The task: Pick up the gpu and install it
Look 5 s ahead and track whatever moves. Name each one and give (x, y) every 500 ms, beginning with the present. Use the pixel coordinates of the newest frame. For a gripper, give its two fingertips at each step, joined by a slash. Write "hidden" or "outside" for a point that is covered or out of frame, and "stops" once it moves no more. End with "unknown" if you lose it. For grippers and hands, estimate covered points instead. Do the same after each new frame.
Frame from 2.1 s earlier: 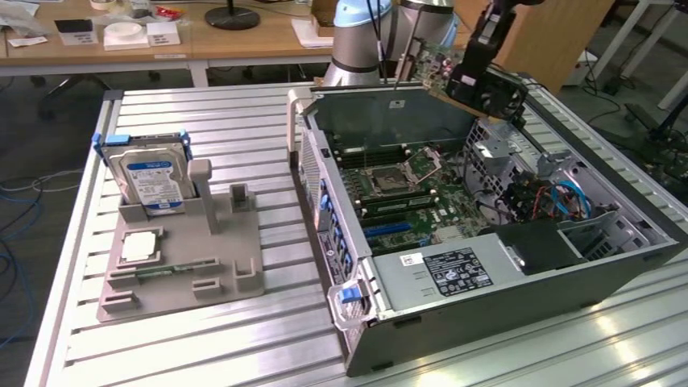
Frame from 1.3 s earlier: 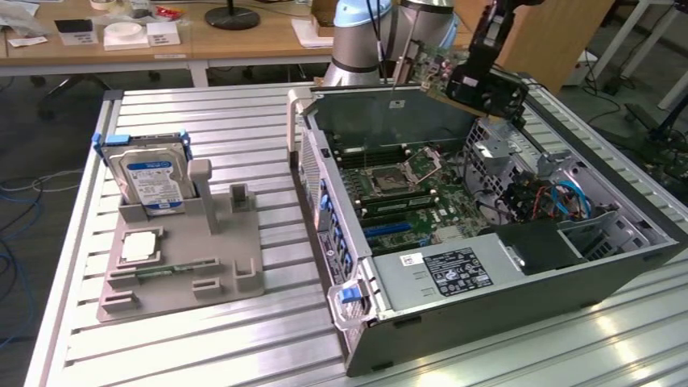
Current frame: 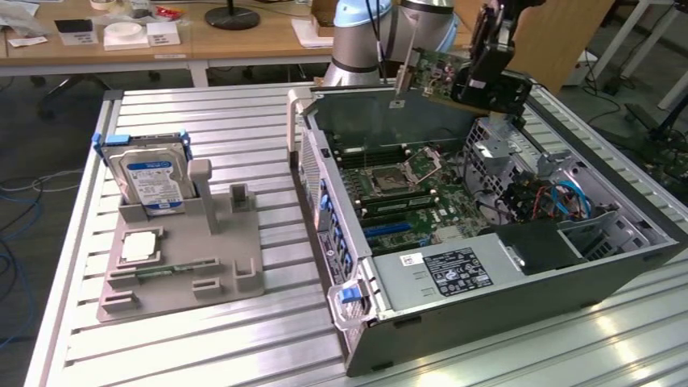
graphics card with black fan: (464, 83) (464, 85) (463, 87) (462, 90) (460, 92) (459, 95) (456, 99) (452, 103) (448, 108) (443, 112) (439, 114)
gripper: (467, 92)/(467, 99) (467, 94)/(467, 102) (465, 96)/(467, 104) (463, 99)/(466, 107) (461, 101)/(465, 110) (459, 105)/(464, 113) (456, 107)/(462, 116) (451, 113)/(457, 121) (447, 116)/(453, 125) (442, 119)/(448, 127) (438, 120)/(444, 129)

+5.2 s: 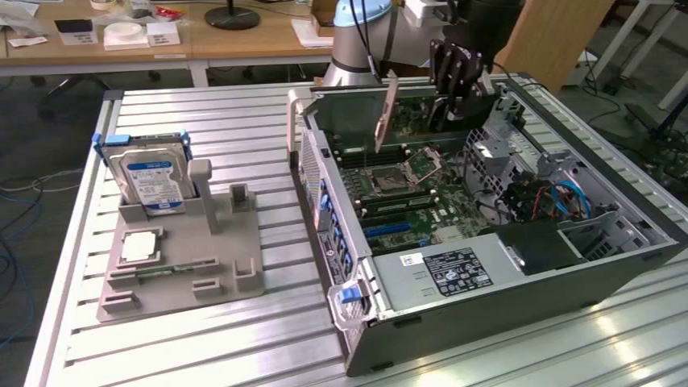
graphics card with black fan: (437, 114) (436, 114) (435, 114) (434, 115) (433, 116) (431, 120) (429, 125) (427, 131) (424, 137) (422, 143) (420, 147)
gripper: (438, 121)/(443, 129) (436, 121)/(442, 129) (435, 121)/(441, 130) (435, 122)/(440, 130) (434, 123)/(439, 131) (432, 127)/(438, 135) (430, 133)/(436, 141) (427, 139)/(433, 148) (424, 144)/(429, 153) (423, 149)/(428, 158) (422, 154)/(427, 163)

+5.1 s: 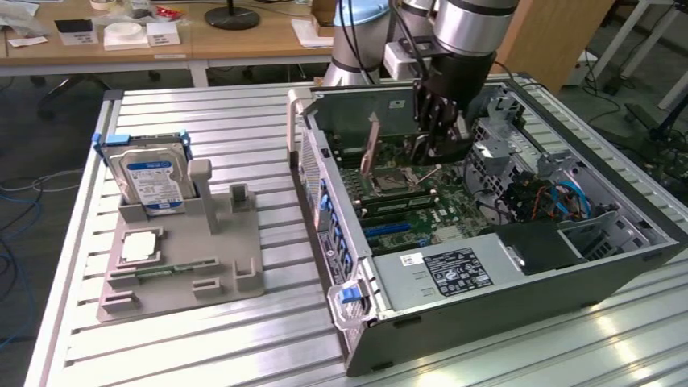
graphics card with black fan: (419, 148) (417, 152) (415, 155) (414, 159) (412, 161) (412, 161) (412, 161) (412, 163) (412, 164) stops
gripper: (421, 154)/(426, 163) (420, 157)/(425, 166) (418, 162)/(423, 171) (417, 165)/(421, 174) (416, 167)/(420, 176) (416, 167)/(420, 176) (416, 167)/(420, 176) (416, 167)/(420, 176) (416, 169)/(421, 178) (417, 172)/(422, 180) (418, 174)/(422, 183)

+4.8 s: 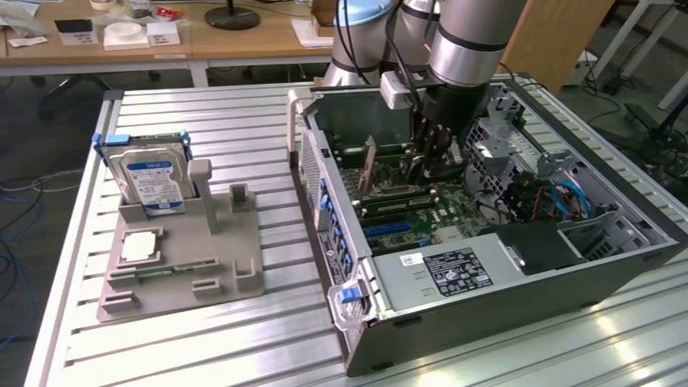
graphics card with black fan: (413, 168) (414, 170) (415, 172) (415, 174) (411, 176) (408, 180) (406, 185) (406, 185) (406, 187) stops
gripper: (417, 173)/(422, 182) (418, 176)/(423, 185) (419, 177)/(424, 186) (420, 181)/(424, 190) (417, 183)/(421, 192) (416, 187)/(420, 196) (414, 191)/(419, 200) (414, 192)/(419, 201) (414, 193)/(418, 202) (412, 197)/(416, 206) (412, 200)/(416, 209)

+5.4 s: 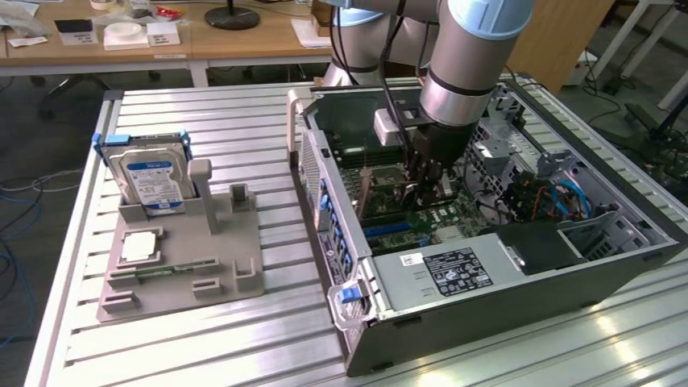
graphics card with black fan: (403, 193) (403, 193) (402, 194) (401, 196) (398, 198) (395, 199) (392, 201) (390, 202) (387, 203) stops
gripper: (411, 200)/(416, 209) (411, 200)/(416, 209) (411, 200)/(416, 209) (409, 201)/(414, 210) (406, 203)/(411, 212) (403, 206)/(408, 215) (401, 207)/(406, 216) (400, 210)/(404, 219) (397, 211)/(401, 221) (394, 213)/(398, 222) (392, 214)/(396, 224)

